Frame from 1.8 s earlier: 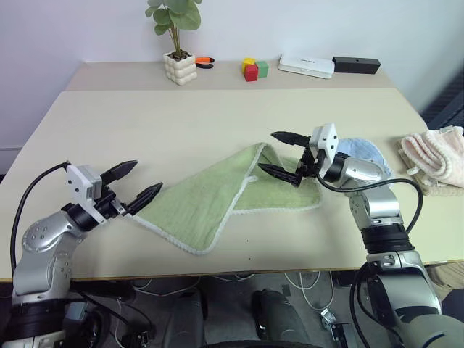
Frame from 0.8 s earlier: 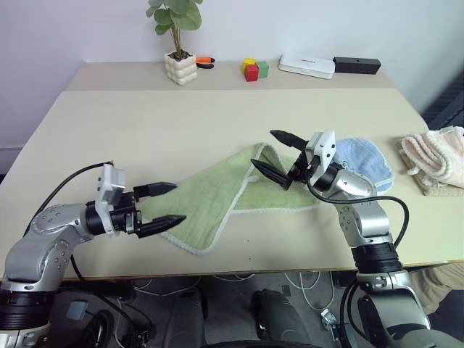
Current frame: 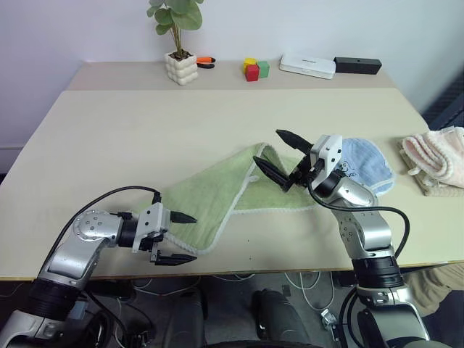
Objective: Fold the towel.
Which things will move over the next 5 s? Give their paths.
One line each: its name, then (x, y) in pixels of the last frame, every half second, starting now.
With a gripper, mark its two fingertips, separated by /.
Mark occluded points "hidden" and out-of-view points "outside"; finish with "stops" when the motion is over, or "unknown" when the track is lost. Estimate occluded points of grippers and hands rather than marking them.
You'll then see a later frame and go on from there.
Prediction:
green towel: (226, 194) (227, 193) (232, 187) (233, 185) (233, 185) (233, 185) (232, 185) (226, 185) (203, 138) (187, 127) (205, 164)
left gripper: (197, 221)/(197, 257) (202, 231)/(201, 247) (190, 206)/(194, 214) (173, 186)/(179, 191) (170, 186)/(177, 191) (170, 188)/(177, 193) (170, 190)/(177, 195) (154, 172)/(161, 175) (123, 91)/(130, 93) (101, 101)/(108, 103) (107, 151)/(115, 153)
right gripper: (276, 130)/(253, 156) (279, 130)/(256, 155) (283, 130)/(259, 157) (288, 143)/(270, 172) (301, 151)/(284, 178) (294, 160)/(284, 179) (295, 169)/(292, 176) (295, 167)/(293, 172) (290, 102)/(288, 107) (294, 126)/(292, 128) (311, 177)/(309, 182)

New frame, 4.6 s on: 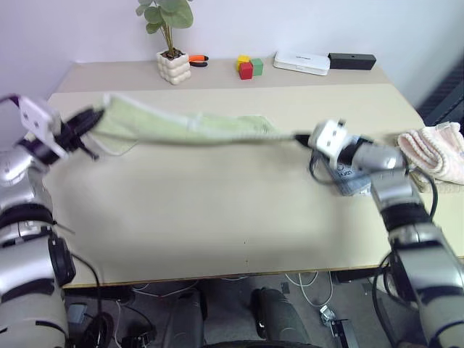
green towel: (185, 127) (210, 173) (213, 184) (210, 186) (209, 186) (210, 188) stops
left gripper: (97, 108)/(104, 110) (109, 161)/(117, 163) (109, 171)/(117, 173) (105, 170)/(114, 171) (104, 170)/(112, 171) (110, 170)/(120, 173) (104, 165)/(126, 174) (97, 154)/(116, 160) (156, 157)/(160, 157) (125, 180)/(128, 179) (102, 180)/(106, 178)
right gripper: (296, 136)/(294, 138) (315, 188)/(313, 193) (315, 187)/(312, 193) (310, 174)/(307, 179) (302, 164)/(300, 170) (296, 165)/(293, 173) (296, 153)/(287, 179) (291, 142)/(280, 159) (253, 163)/(251, 165) (292, 168)/(290, 170) (300, 170)/(298, 172)

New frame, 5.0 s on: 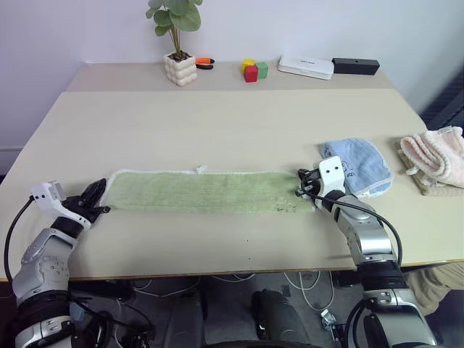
green towel: (209, 191) (209, 191) (209, 191) (209, 191) (208, 191) (207, 191) (214, 192) (226, 192) (228, 192) (221, 192) (218, 192)
left gripper: (102, 180)/(106, 178) (109, 156)/(128, 161) (138, 151)/(153, 164) (160, 172)/(162, 192) (152, 173)/(155, 194) (144, 174)/(147, 195) (142, 171)/(146, 194) (144, 170)/(149, 193) (146, 170)/(151, 192) stops
right gripper: (300, 170)/(298, 172) (313, 132)/(290, 144) (302, 168)/(297, 165) (314, 204)/(310, 195) (304, 203)/(301, 195) (294, 202)/(292, 195) (291, 196)/(290, 190) (290, 190)/(288, 186) (274, 189)/(272, 187) (252, 194)/(249, 195) (248, 190)/(239, 206)

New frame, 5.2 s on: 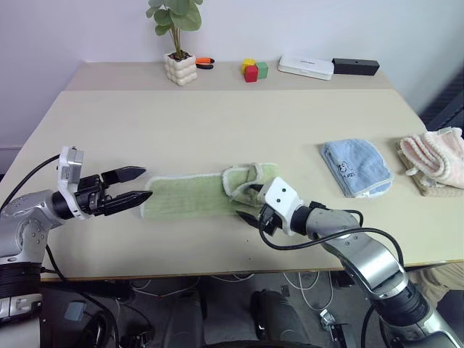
left gripper: (146, 170)/(153, 192) (144, 168)/(151, 191) (147, 168)/(154, 192) (148, 171)/(156, 194) (145, 180)/(156, 194) (149, 204)/(153, 195) (144, 222)/(147, 211) (143, 217)/(147, 197) (145, 219)/(147, 196) (149, 215)/(151, 196) (154, 201)/(156, 188)
right gripper: (249, 186)/(236, 211) (276, 141)/(250, 162) (259, 164)/(256, 167) (250, 179)/(243, 186) (256, 148)/(235, 173) (254, 144)/(241, 178) (248, 150)/(236, 185) (248, 156)/(238, 193) (246, 157)/(237, 194) (252, 158)/(243, 195) (269, 159)/(260, 195)

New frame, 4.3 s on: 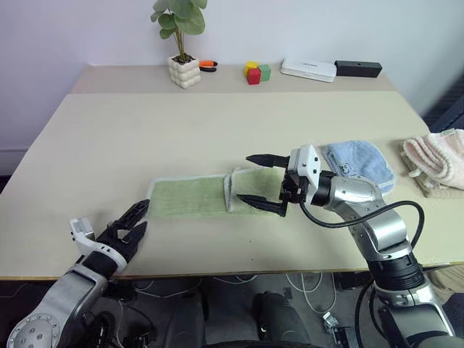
green towel: (216, 194) (221, 193) (226, 192) (233, 190) (247, 186) (258, 182) (262, 188) stops
left gripper: (147, 221)/(149, 199) (152, 207)/(154, 192) (157, 192)/(158, 184) (184, 179)/(187, 173) (237, 179)/(240, 175) (276, 176)/(281, 173) (289, 191)/(294, 189) (290, 186)/(308, 195) (254, 154)/(269, 160) (243, 145)/(249, 146) (247, 154)/(250, 153)
right gripper: (245, 158)/(236, 195) (262, 159)/(253, 195) (279, 160)/(271, 196) (293, 165)/(285, 200) (312, 170)/(301, 203) (328, 175)/(316, 207) (333, 170)/(318, 202) (330, 164)/(314, 195) (309, 144)/(291, 172) (274, 146)/(269, 153) (273, 155)/(270, 158)

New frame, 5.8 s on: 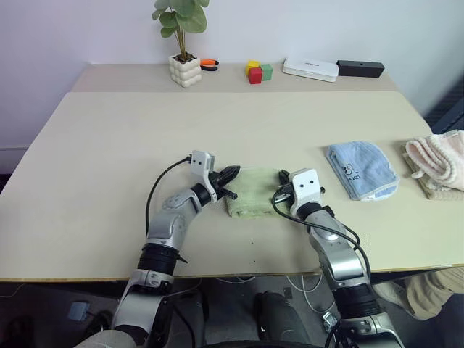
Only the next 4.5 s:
green towel: (260, 191) (260, 191) (260, 191) (260, 191) (260, 191) (261, 191) (265, 191) (253, 179) (187, 158) (107, 154)
left gripper: (237, 167)/(240, 166) (214, 156)/(224, 159) (191, 145)/(210, 153) (202, 173)/(214, 165) (215, 192)/(223, 175) (228, 197)/(236, 179) (240, 194)/(247, 181) (230, 178)/(234, 174) (167, 165)/(169, 160) (91, 167)/(92, 161)
right gripper: (282, 170)/(279, 173) (291, 150)/(276, 158) (299, 126)/(270, 141) (302, 131)/(281, 157) (315, 141)/(298, 172) (323, 144)/(306, 177) (324, 142)/(306, 174) (322, 141)/(304, 174) (316, 142)/(300, 175) (310, 146)/(298, 180)

